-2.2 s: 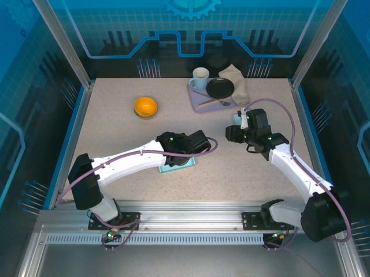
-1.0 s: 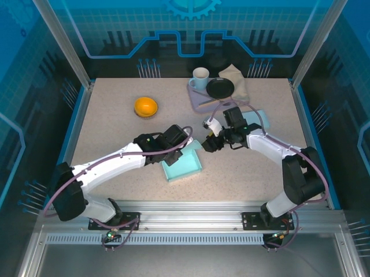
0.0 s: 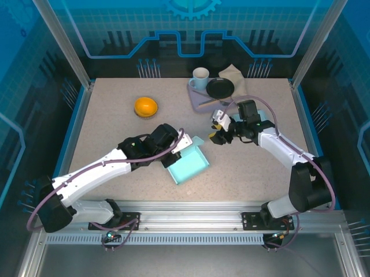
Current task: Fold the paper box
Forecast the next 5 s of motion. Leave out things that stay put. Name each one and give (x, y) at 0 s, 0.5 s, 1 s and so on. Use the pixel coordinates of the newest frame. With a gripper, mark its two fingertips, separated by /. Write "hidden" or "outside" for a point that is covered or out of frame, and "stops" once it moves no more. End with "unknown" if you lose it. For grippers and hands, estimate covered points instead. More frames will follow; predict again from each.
light blue paper box: (186, 162) (185, 162) (184, 166) (184, 170) (183, 172) (182, 171) (180, 165) (178, 160) (177, 154) stops
robot's left gripper: (177, 149)/(177, 150) (176, 150)/(177, 151) (175, 155)/(175, 156) (175, 159)/(175, 160) (176, 161)/(176, 162) (177, 159)/(177, 160) (179, 159)/(179, 159) (171, 139)/(181, 151) (127, 126)/(149, 121) (145, 137)/(162, 123) (161, 145)/(173, 133)
robot's right gripper: (209, 136)/(212, 128) (200, 146)/(201, 137) (197, 152)/(196, 142) (195, 159)/(193, 149) (194, 163)/(192, 153) (194, 161)/(193, 155) (192, 162)/(191, 158) (189, 156)/(189, 153) (188, 146)/(188, 145) stops

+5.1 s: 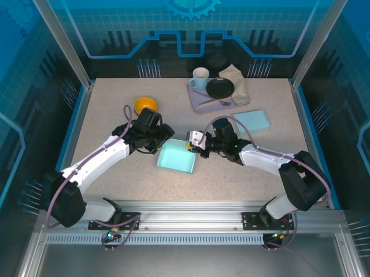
light blue paper box: (176, 155) (177, 159) (178, 160) (178, 160) (177, 161) (176, 162) (176, 163) (176, 161) (179, 155) (181, 151) (182, 151)
robot's left gripper: (162, 145)/(172, 135) (161, 154)/(171, 147) (160, 158)/(169, 150) (158, 160)/(167, 152) (157, 161)/(166, 153) (156, 163)/(166, 155) (153, 170)/(165, 161) (153, 172)/(165, 162) (155, 164)/(168, 155) (156, 159)/(172, 149) (162, 159)/(177, 150)
robot's right gripper: (186, 146)/(186, 145) (188, 155)/(189, 150) (191, 163)/(192, 154) (194, 160)/(196, 152) (195, 146)/(202, 143) (195, 156)/(204, 155) (191, 158)/(202, 158) (189, 163)/(200, 163) (193, 155)/(203, 155) (196, 149)/(206, 148) (196, 148)/(206, 148)

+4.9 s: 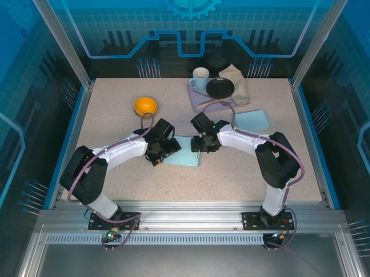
robot's right gripper: (196, 148)/(206, 148) (196, 148)/(206, 147) (196, 148)/(206, 147) (197, 148)/(207, 148) (200, 154)/(210, 154) (196, 159)/(205, 160) (196, 160)/(203, 161) stops

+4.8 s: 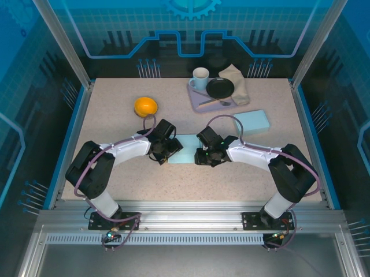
robot's right gripper: (198, 161)/(202, 161) (198, 161)/(202, 161) (197, 161)/(202, 161) (198, 160)/(202, 160) (201, 162)/(204, 161) (201, 159)/(205, 158) (204, 154)/(208, 153) (200, 153)/(207, 153) stops

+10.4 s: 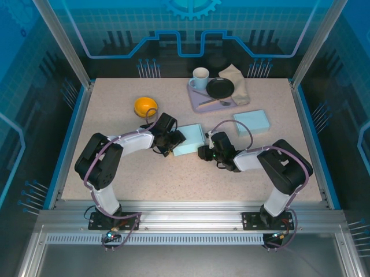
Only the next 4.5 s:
robot's right gripper: (200, 150)/(206, 149) (201, 150)/(207, 149) (207, 150)/(213, 150) (207, 146)/(209, 146) (204, 143)/(205, 143) (187, 150)/(190, 151) (199, 124)/(207, 124) (200, 130)/(206, 130) (200, 132)/(205, 133) (199, 133)/(204, 134)

